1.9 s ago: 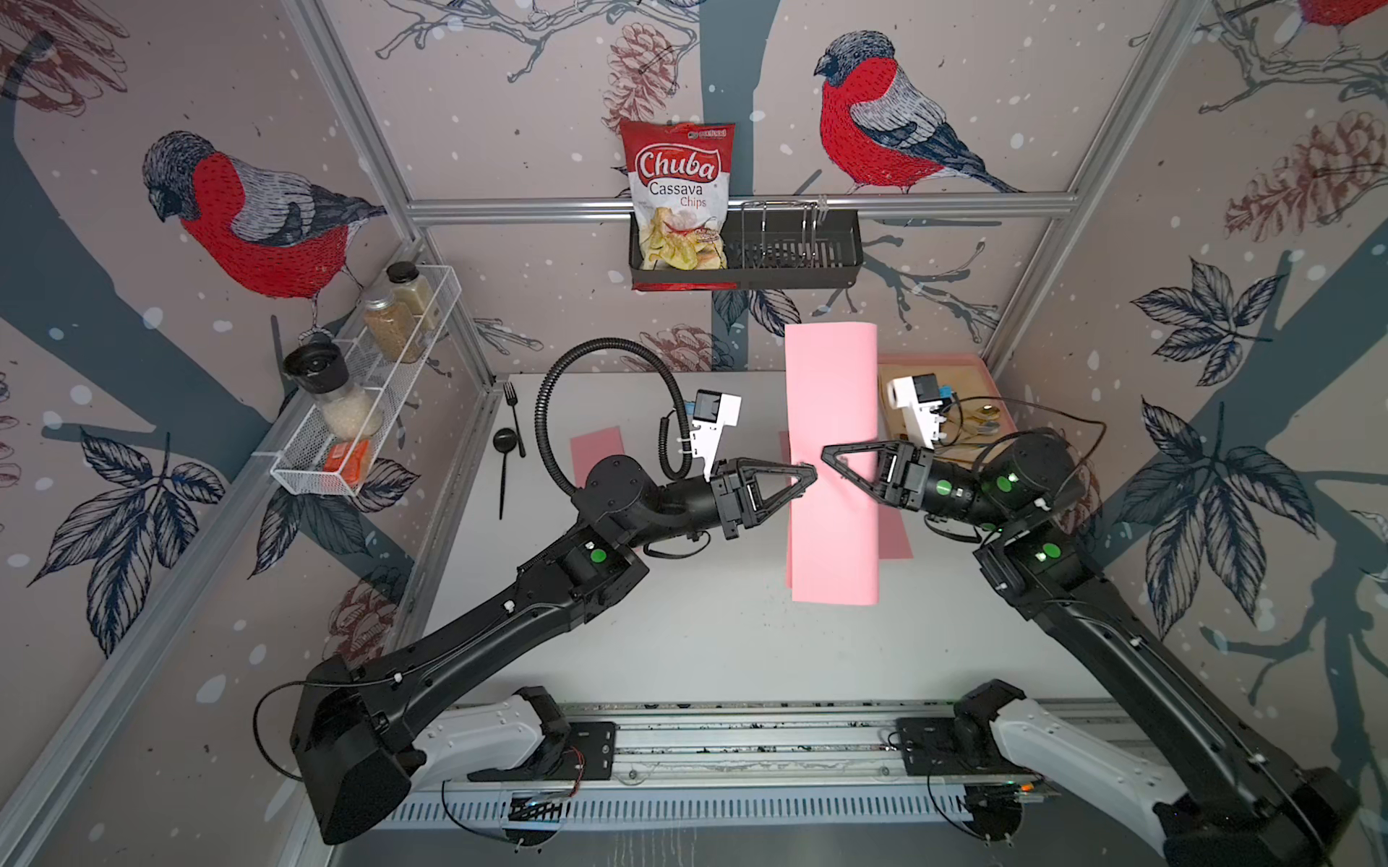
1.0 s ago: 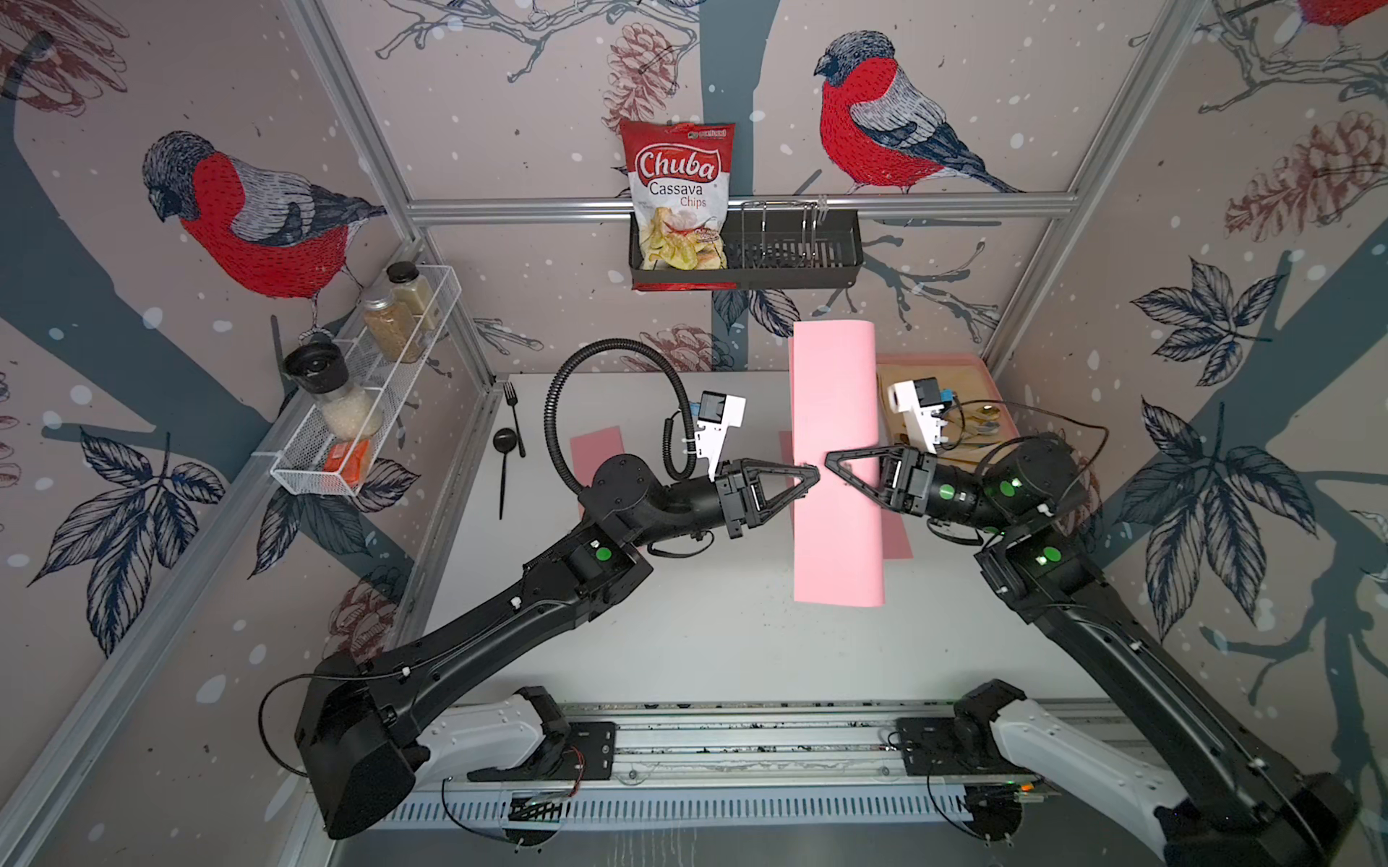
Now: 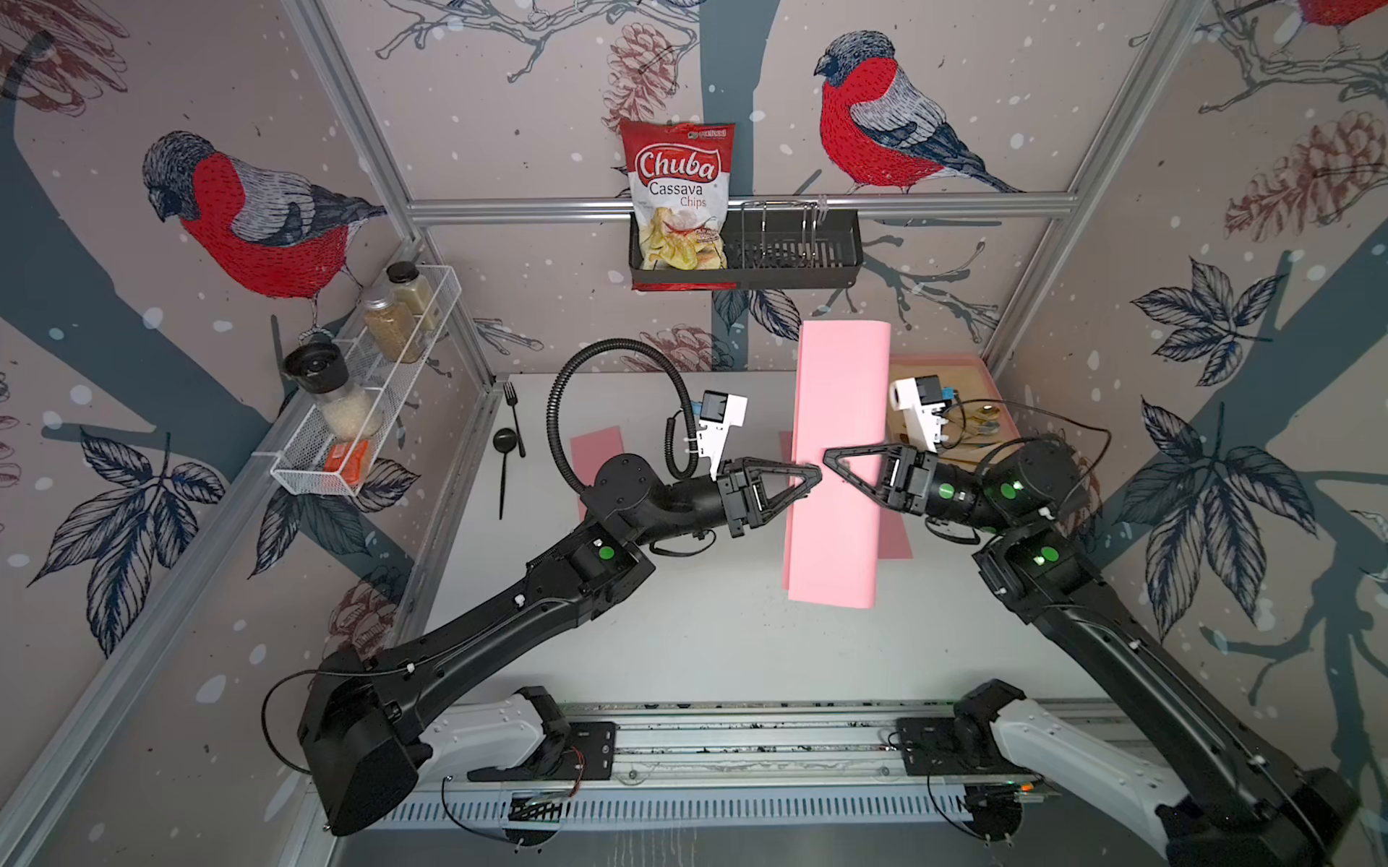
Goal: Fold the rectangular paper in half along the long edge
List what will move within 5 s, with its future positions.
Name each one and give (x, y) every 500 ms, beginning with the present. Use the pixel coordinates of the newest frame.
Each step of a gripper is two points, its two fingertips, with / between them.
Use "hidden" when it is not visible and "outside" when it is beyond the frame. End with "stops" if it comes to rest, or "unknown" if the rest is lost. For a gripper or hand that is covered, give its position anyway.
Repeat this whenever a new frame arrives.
robot's left gripper: (816, 473)/(818, 476) (808, 466)/(812, 472) (789, 452)/(800, 463) (801, 453)/(809, 465) (808, 461)/(813, 470) (811, 465)/(811, 466) stops

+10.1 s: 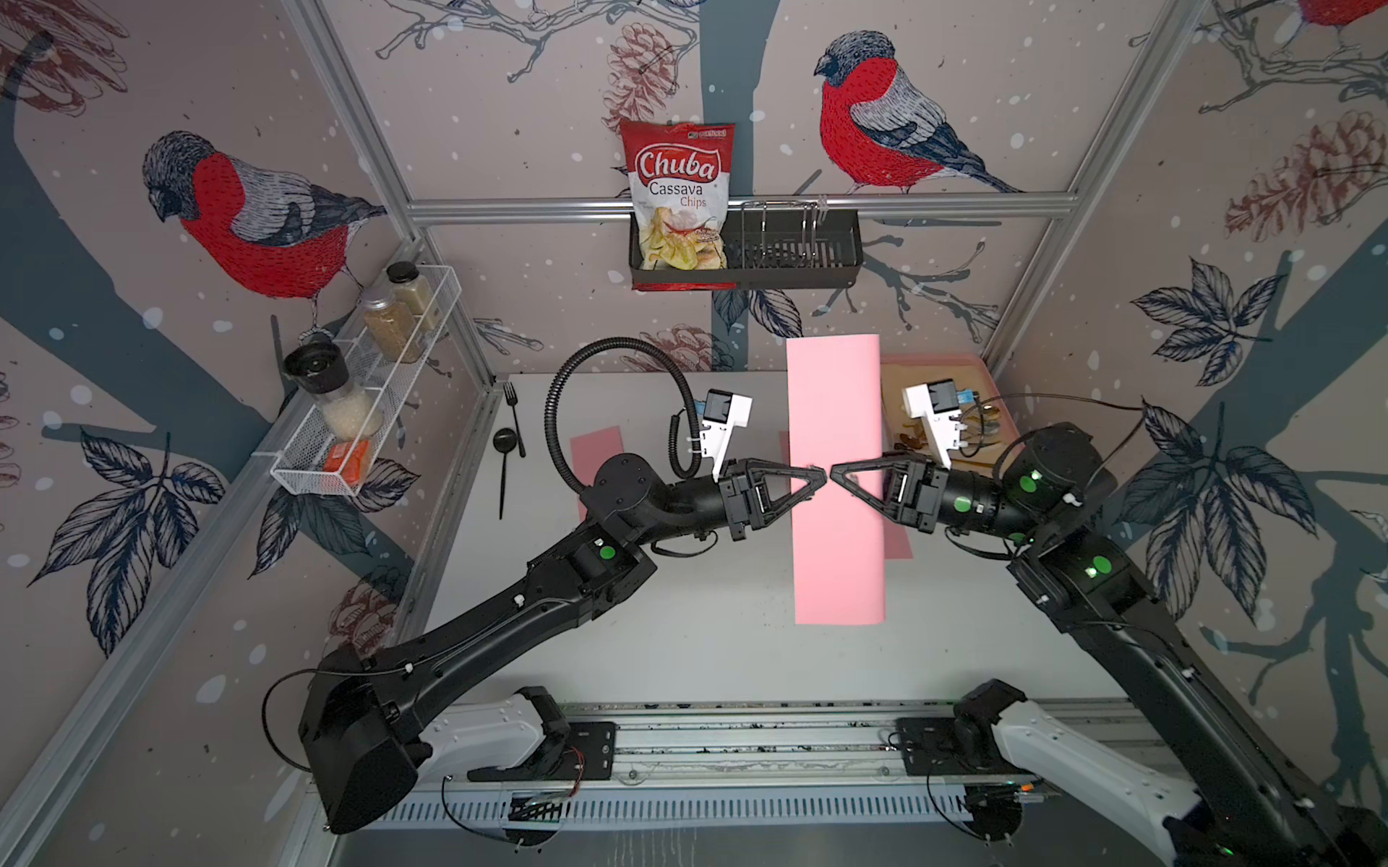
robot's right gripper: (834, 470)/(832, 466) (841, 468)/(841, 465) (843, 468)/(842, 466) (842, 469)/(841, 467) (838, 470)/(838, 468) (835, 466)/(835, 464) (837, 466)/(836, 464) (858, 451)/(854, 448) stops

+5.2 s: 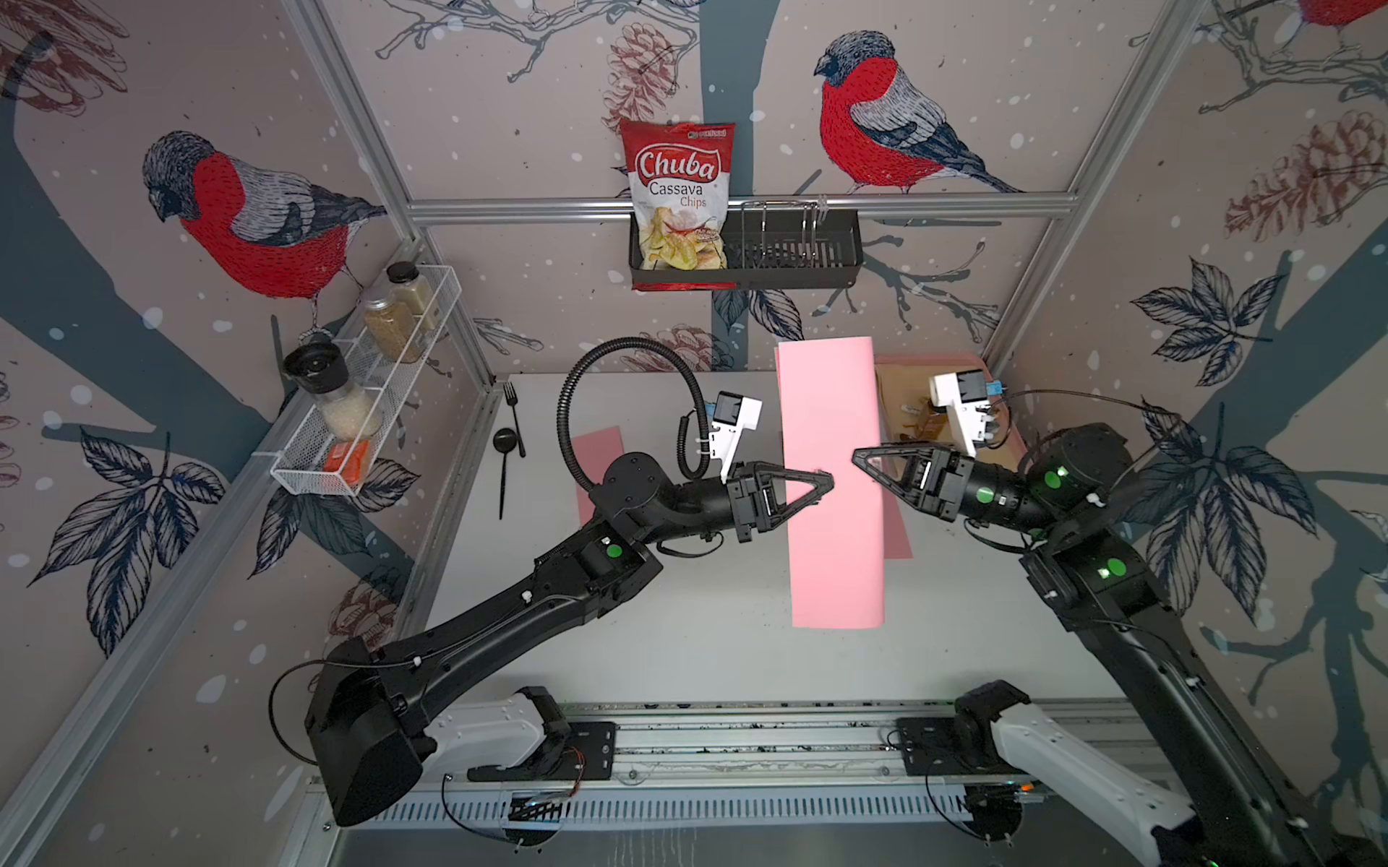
robot's right gripper: (855, 455)/(853, 452) (853, 474)/(850, 467) (846, 482)/(844, 476) (846, 479)/(846, 479) (857, 475)/(857, 473) (870, 472)/(870, 468) (878, 482)/(878, 480) (873, 480)/(872, 475) (879, 460)/(879, 460) (886, 450)/(886, 450) (890, 440)/(890, 440)

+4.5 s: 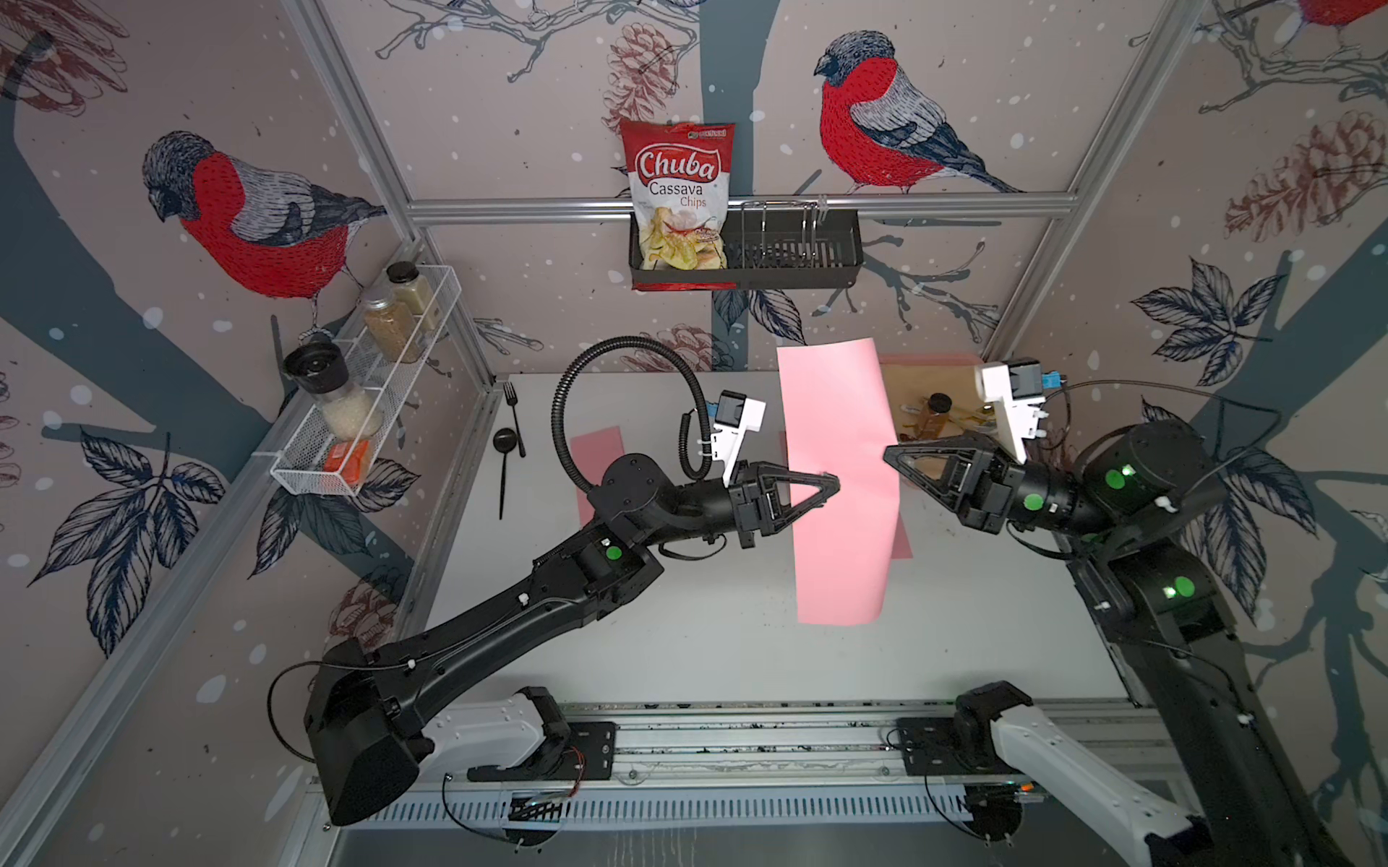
robot's right gripper: (886, 450)/(886, 450) (890, 440)/(890, 440) (896, 425)/(895, 423) (898, 410)/(897, 408) (897, 399)/(897, 397) (898, 381)/(898, 381) (901, 365)/(900, 364) (904, 354)/(902, 350) (910, 373)/(902, 362) (917, 426)/(913, 419) (902, 437)/(902, 436)

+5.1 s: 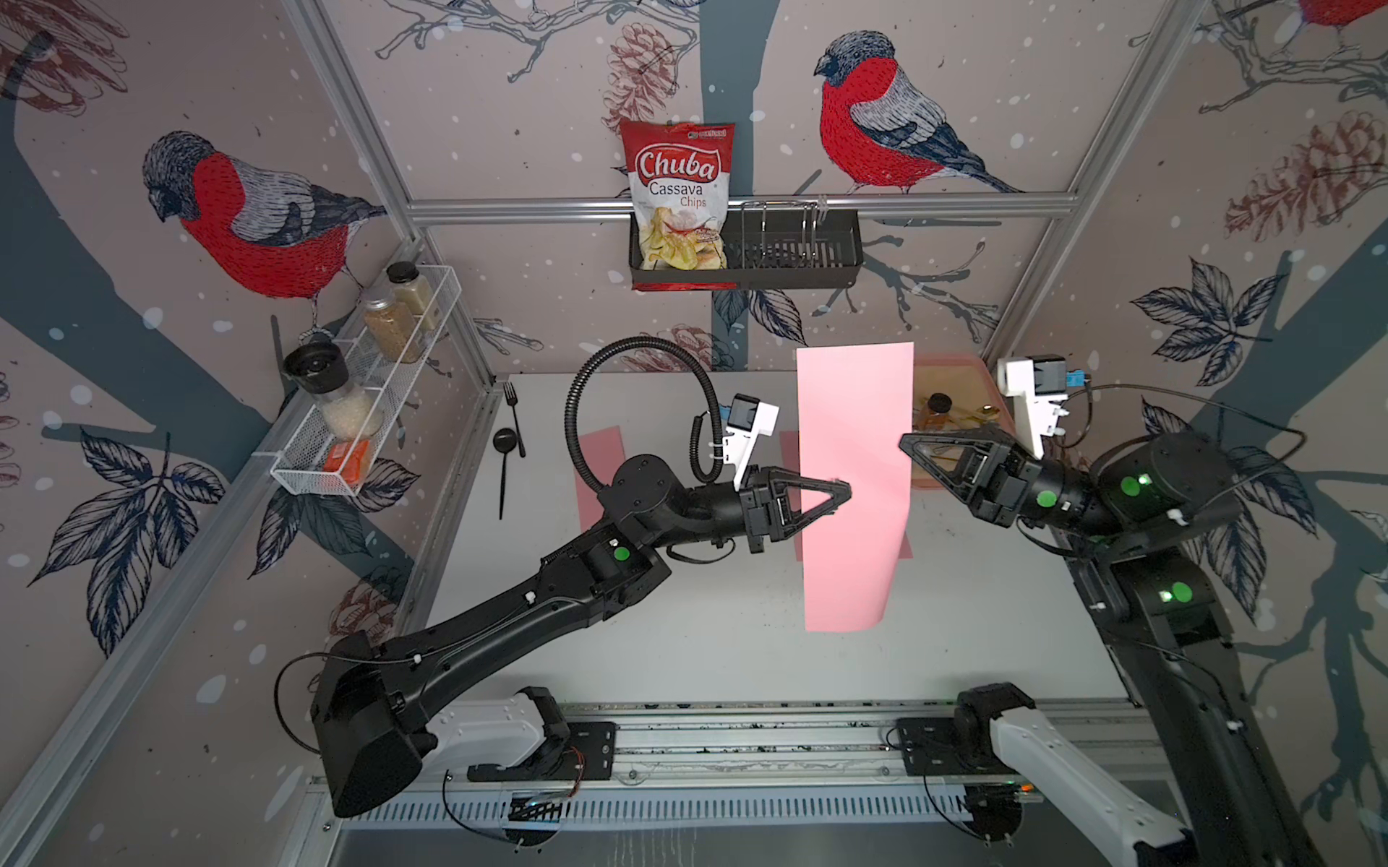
robot's right gripper: (903, 439)/(903, 439) (904, 464)/(902, 457) (900, 473)/(900, 473) (902, 493)/(901, 490) (902, 497)/(902, 497) (899, 504)/(899, 504) (901, 514)/(901, 513) (901, 524)/(901, 524) (901, 533)/(901, 532) (902, 546)/(901, 545) (904, 556)/(903, 555)

